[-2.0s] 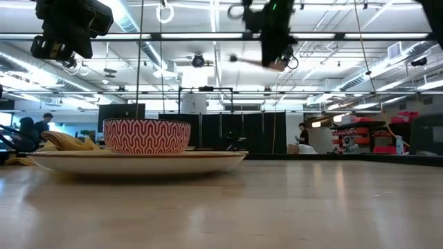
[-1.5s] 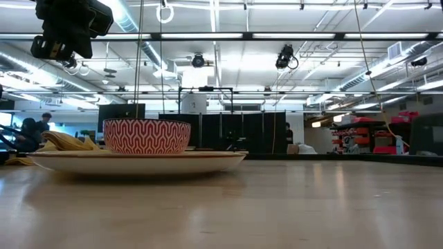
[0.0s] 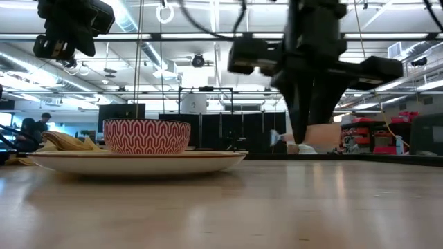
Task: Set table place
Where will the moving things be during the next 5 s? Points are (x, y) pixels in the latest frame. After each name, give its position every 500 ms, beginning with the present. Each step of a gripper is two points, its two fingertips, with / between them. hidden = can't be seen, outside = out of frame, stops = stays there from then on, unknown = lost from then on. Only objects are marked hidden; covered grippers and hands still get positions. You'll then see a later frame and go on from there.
fork with peach handle: (308, 136) (305, 154) (301, 169) (296, 168) (284, 168) (285, 168) (285, 168) (283, 168) (280, 169) (273, 169) (266, 169)
robot's right gripper: (306, 146)/(314, 146) (327, 158)/(334, 159) (299, 177)/(306, 178) (291, 177)/(303, 178) (278, 175)/(290, 177) (277, 175)/(295, 178) (272, 161)/(289, 165) (282, 117)/(295, 120) (288, 133)/(289, 133) (297, 159)/(297, 159) (291, 166)/(291, 166)

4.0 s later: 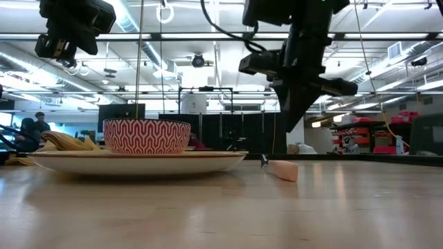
fork with peach handle: (280, 169) (273, 169) (266, 169) (260, 169) stops
robot's right gripper: (288, 133)/(289, 133) (297, 159)/(297, 159) (291, 166)/(291, 166) (282, 167)/(282, 167) (270, 157)/(271, 157) (265, 149)/(271, 152) (334, 48)/(339, 57) outside outside outside outside

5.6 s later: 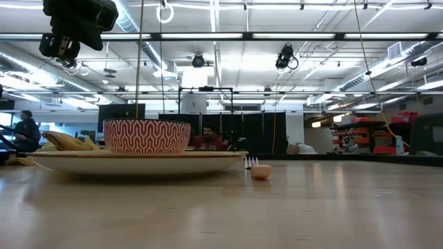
spoon with green handle: hidden hidden hidden hidden hidden hidden hidden hidden (179, 77) (183, 88) (186, 97)
robot's right gripper: outside outside outside outside outside outside outside (204, 32)/(204, 32) (183, 75)/(183, 75) (186, 90)/(186, 90) (190, 89)/(190, 89)

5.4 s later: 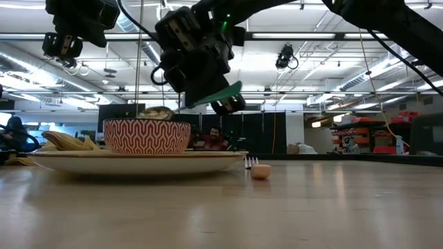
spoon with green handle: (189, 105) (184, 110) (178, 116) (173, 120) stops
robot's left gripper: (102, 45)/(102, 45) (102, 45)/(102, 45) (102, 45)/(102, 45) (102, 45)/(102, 45) (102, 45)/(102, 45) (102, 45)/(102, 45) (102, 45)/(102, 45) (103, 45)/(103, 45) (103, 45)/(103, 45) (103, 45)/(103, 45) (112, 46)/(112, 46)
robot's right gripper: (194, 105)/(194, 105) (181, 100)/(181, 100) (175, 104)/(175, 104) (175, 115)/(175, 115) (175, 115)/(176, 115) (173, 112)/(178, 117) (173, 103)/(178, 109) outside outside outside outside

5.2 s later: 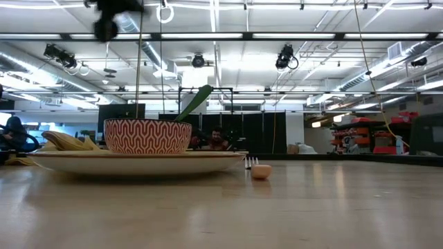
robot's left gripper: (141, 24)/(141, 24) outside outside outside outside outside outside outside outside (111, 38)/(111, 38) (111, 56)/(111, 56)
robot's right gripper: outside outside outside outside outside outside outside outside outside (382, 7)/(375, 13) (375, 34)/(370, 40)

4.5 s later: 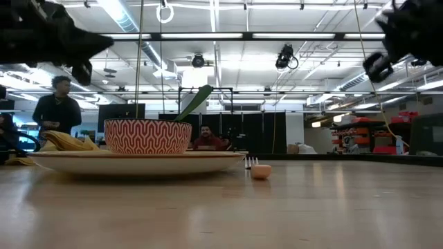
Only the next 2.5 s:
robot's left gripper: (111, 38)/(111, 38) (111, 56)/(111, 56) stops
robot's right gripper: (382, 7)/(375, 13) (375, 34)/(370, 40) stops

